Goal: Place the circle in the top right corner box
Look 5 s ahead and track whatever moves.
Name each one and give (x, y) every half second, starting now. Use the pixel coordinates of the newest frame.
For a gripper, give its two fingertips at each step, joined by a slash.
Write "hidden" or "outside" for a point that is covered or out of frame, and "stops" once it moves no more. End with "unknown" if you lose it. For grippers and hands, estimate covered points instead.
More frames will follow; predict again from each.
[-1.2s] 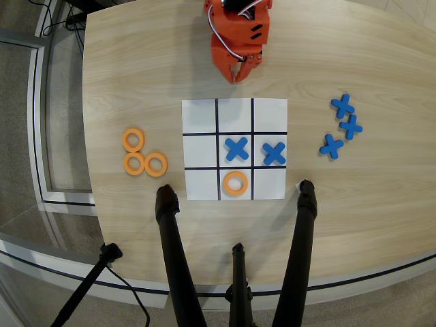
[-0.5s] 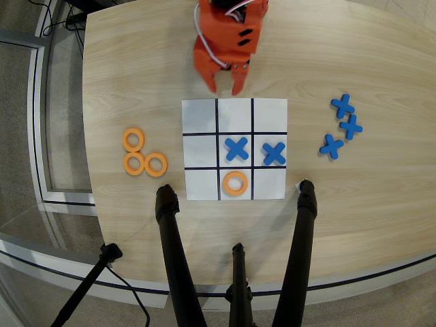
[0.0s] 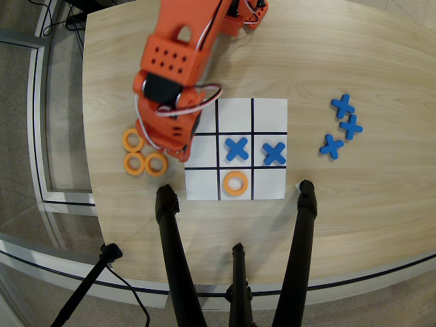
orange ring: (156, 164) (156, 164) (156, 164) hidden hidden (157, 117) (142, 84) (148, 89) (196, 128) (216, 180) hidden
gripper: (167, 152)/(179, 157) (158, 164)/(169, 170) (162, 171)/(172, 177) (164, 168)/(174, 173) (166, 142)/(176, 148) (159, 111)/(168, 118) (147, 84)/(153, 89) (148, 82)/(149, 84) (204, 126)/(207, 127) (223, 188)/(225, 189) (209, 186)/(211, 186)

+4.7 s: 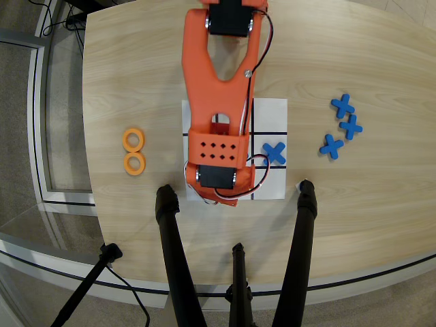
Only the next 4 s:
gripper: (215, 188)/(217, 188) (210, 186)/(212, 186) (210, 188)/(212, 188) (206, 190)/(209, 191) (206, 188)/(210, 190) (204, 154)/(209, 156) (228, 87)/(233, 87) (232, 79)/(232, 79) (170, 28)/(170, 28)

